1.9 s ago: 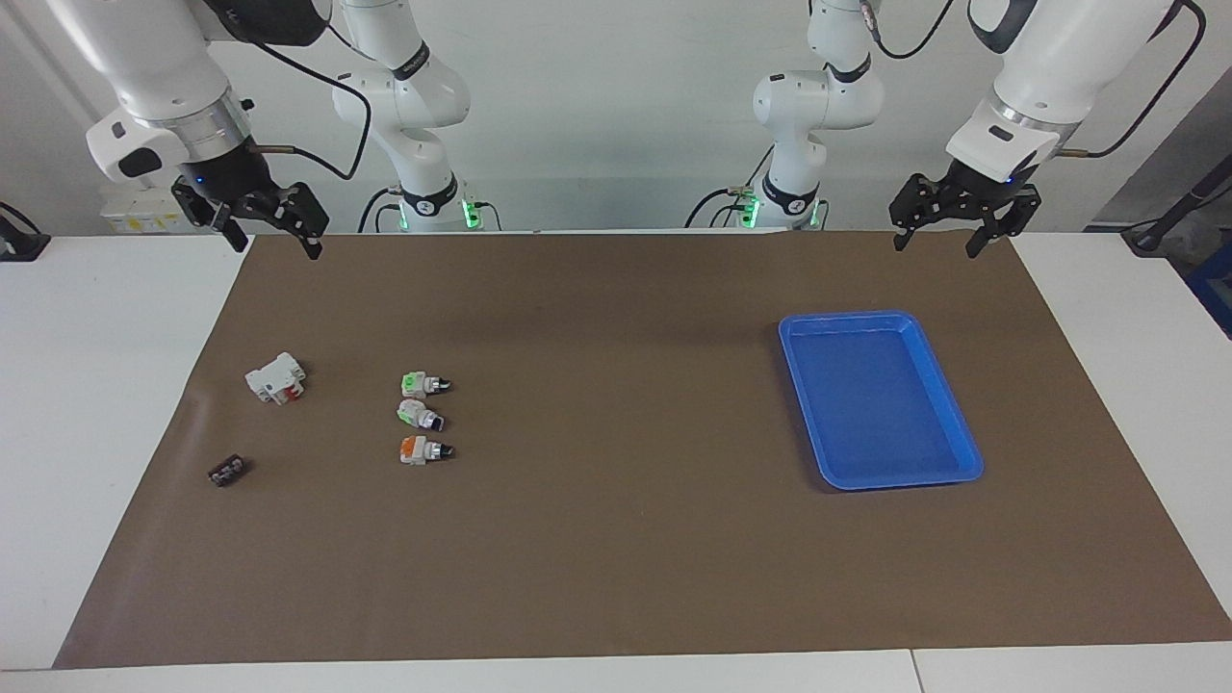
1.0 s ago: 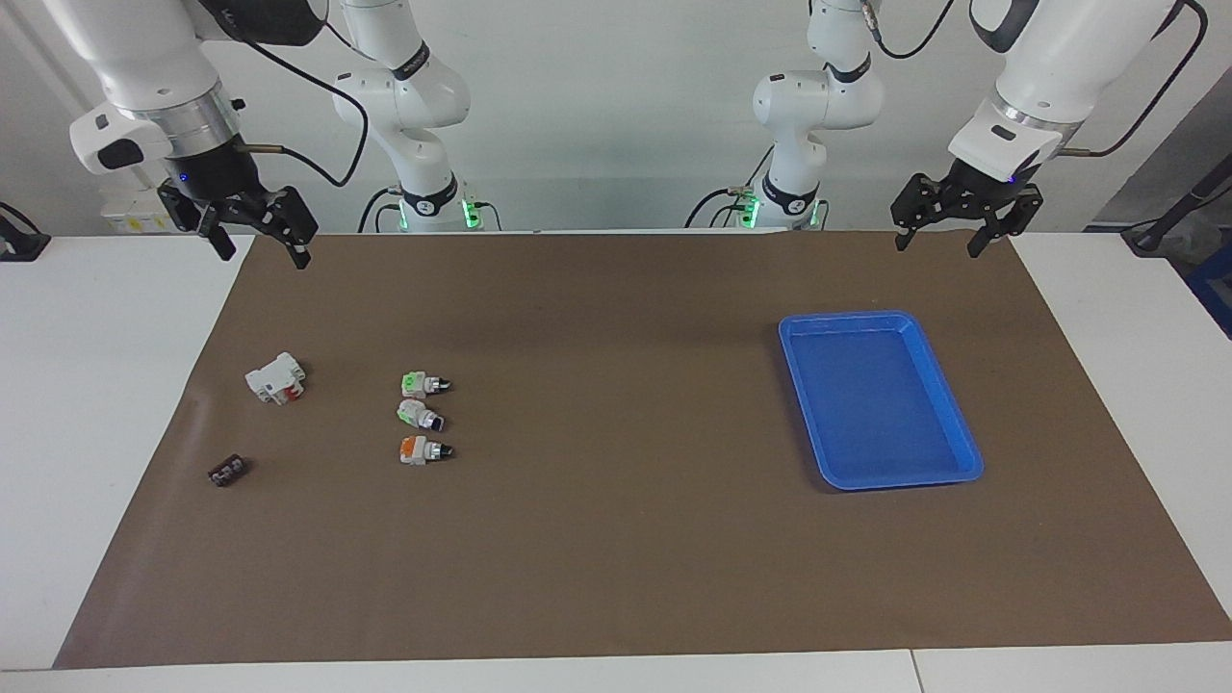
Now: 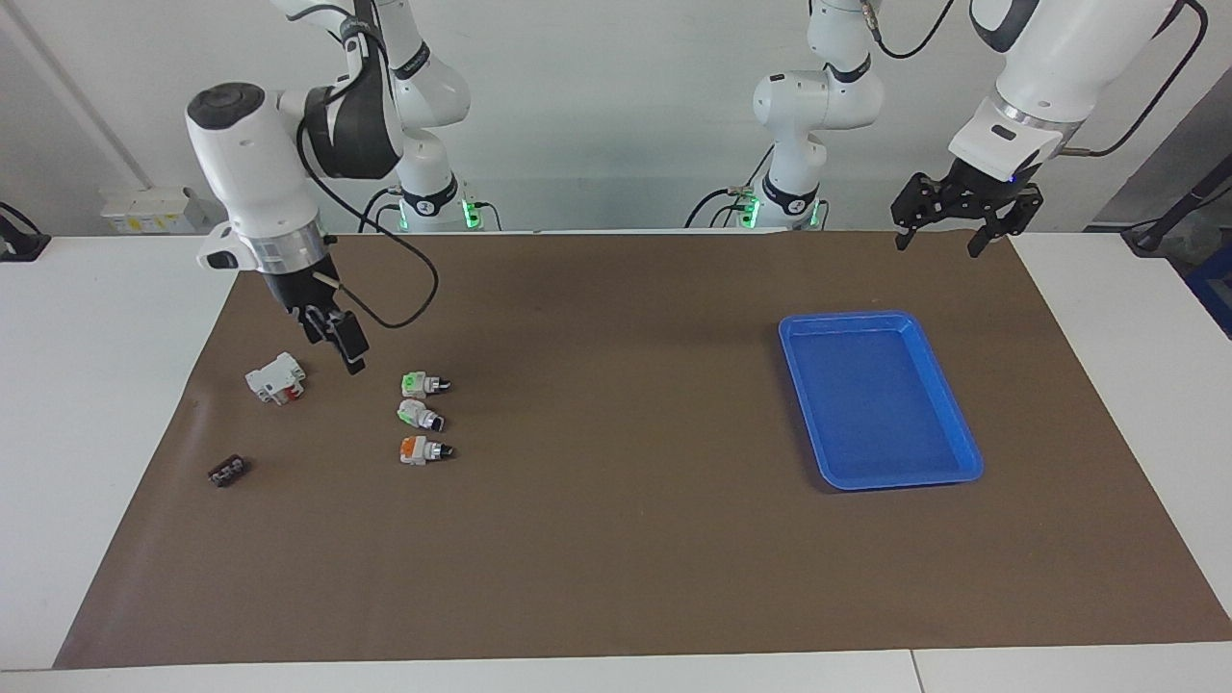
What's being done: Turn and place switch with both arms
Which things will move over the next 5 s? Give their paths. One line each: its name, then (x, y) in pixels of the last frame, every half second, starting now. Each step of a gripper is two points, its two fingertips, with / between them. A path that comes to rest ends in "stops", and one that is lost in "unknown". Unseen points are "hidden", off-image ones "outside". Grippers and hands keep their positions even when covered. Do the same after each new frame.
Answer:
white and orange rotary switch: (425, 450) (425, 450) (425, 450) (425, 450) (452, 444) (575, 396) (675, 332) (709, 305) (717, 297) (726, 289) (733, 283)
robot's left gripper: (904, 246)/(972, 251) (897, 242)/(964, 248) (892, 242)/(960, 248) (884, 239)/(951, 246) (882, 238)/(950, 246) (863, 236)/(922, 240) (839, 247)/(862, 223) (848, 260)/(841, 222) stops
robot's right gripper: (361, 398)/(388, 433) (402, 431)/(423, 470) (412, 433)/(428, 474) (421, 445)/(429, 469) (441, 449)/(444, 469) (576, 399)/(576, 420) (686, 322)/(691, 341) (721, 275)/(729, 292) (738, 274)/(745, 289) stops

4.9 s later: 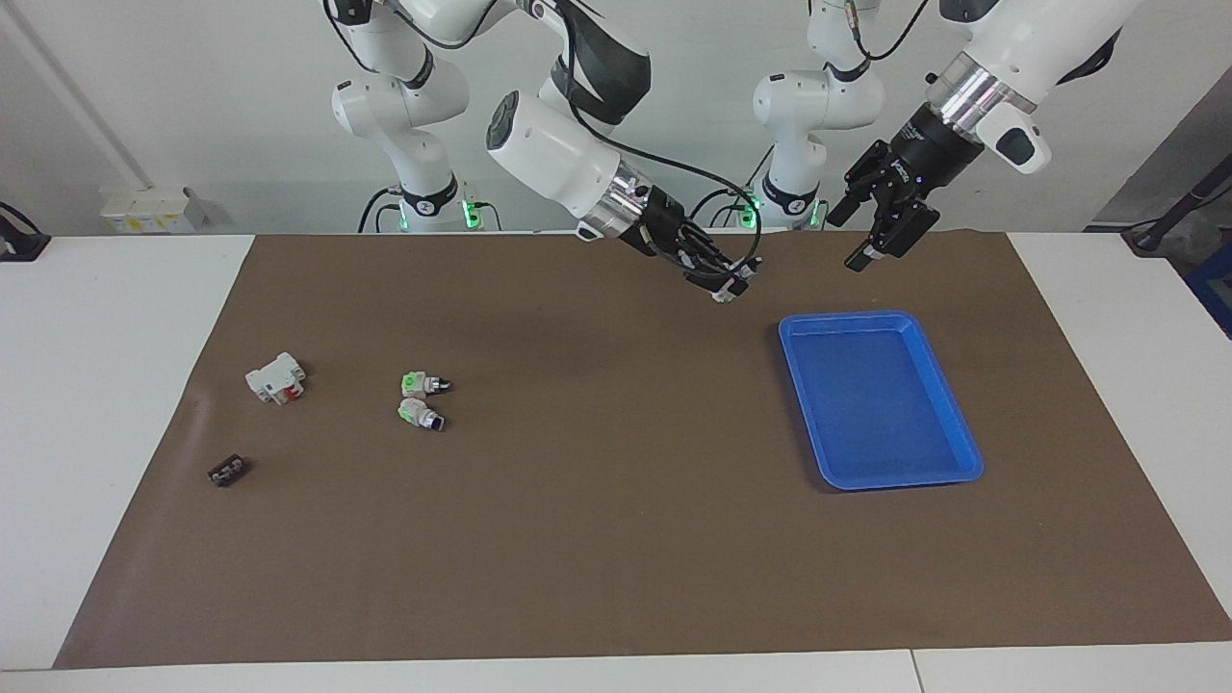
robot's left gripper: (852, 264)/(838, 225) (852, 264)/(838, 225) (847, 269)/(825, 226) (811, 274)/(788, 230) (799, 281)/(767, 241) (776, 270)/(758, 251) (768, 269)/(752, 251) (767, 264)/(759, 254) (767, 261)/(762, 255) stops

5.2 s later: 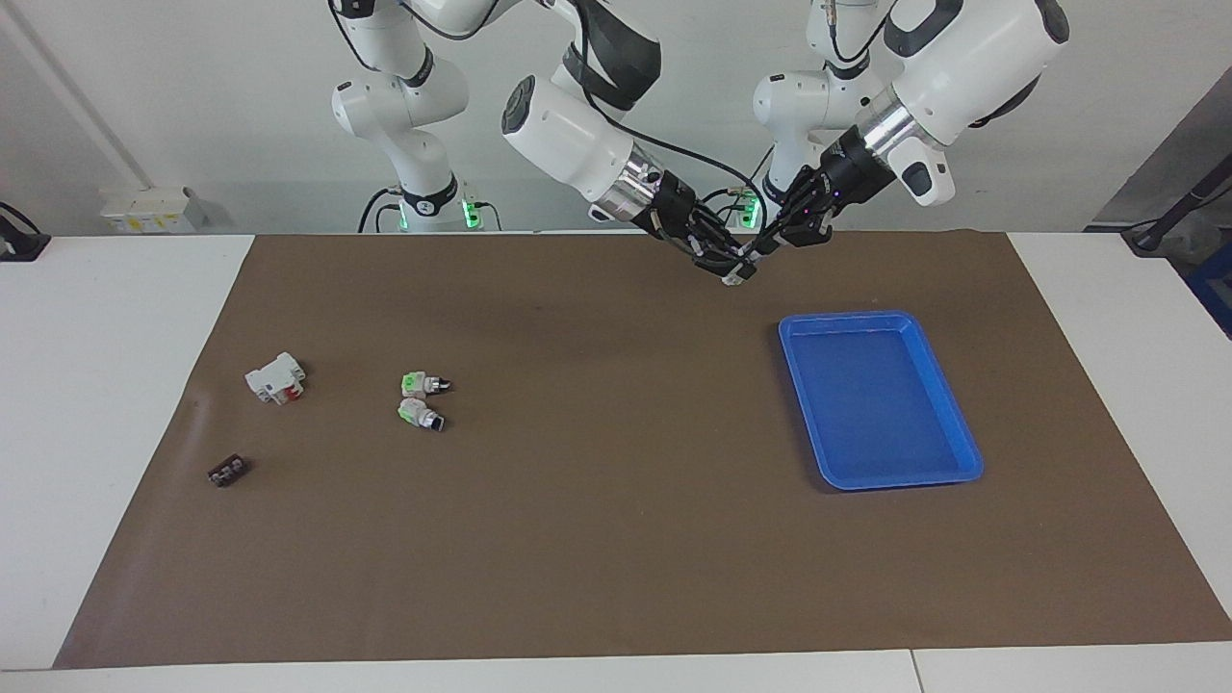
white and orange rotary switch: (739, 266) (741, 258) (741, 254) (743, 252) (743, 252) (745, 242) (754, 239) (791, 272) (839, 312) (865, 342) (867, 357)
robot's left gripper: (763, 248)/(763, 244) (761, 239)/(763, 236) (755, 227)/(758, 225) (754, 224)/(757, 222) (754, 223)/(757, 221) (750, 212)/(753, 211) (761, 209)/(764, 207) (797, 247)/(801, 245) (847, 291)/(851, 291) (875, 323)/(880, 323) (877, 338)/(890, 340)
robot's right gripper: (746, 257)/(752, 274) (746, 250)/(753, 266) (747, 247)/(754, 263) (748, 246)/(755, 262) (747, 247)/(755, 264) (726, 243)/(739, 277) (653, 270)/(675, 294) (519, 331)/(562, 346) (423, 332)/(482, 345) (291, 264)/(358, 277) (250, 234)/(317, 246)

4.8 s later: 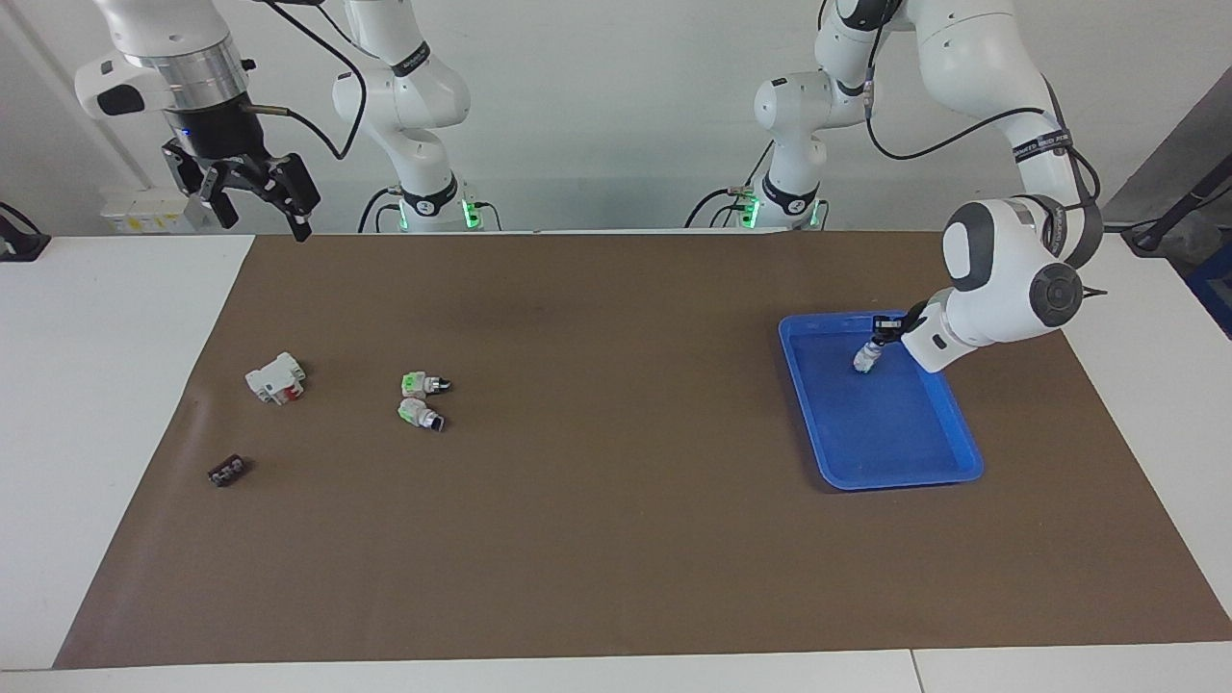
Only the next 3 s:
robot's left gripper: (881, 339)/(886, 340) (871, 338)/(912, 347) (874, 335)/(932, 342) (933, 297)/(999, 299) (957, 252)/(1025, 253) (945, 239)/(1011, 237) (953, 237)/(1018, 235)
robot's right gripper: (238, 225)/(305, 237) (257, 239)/(326, 249) (256, 235)/(325, 242) stops

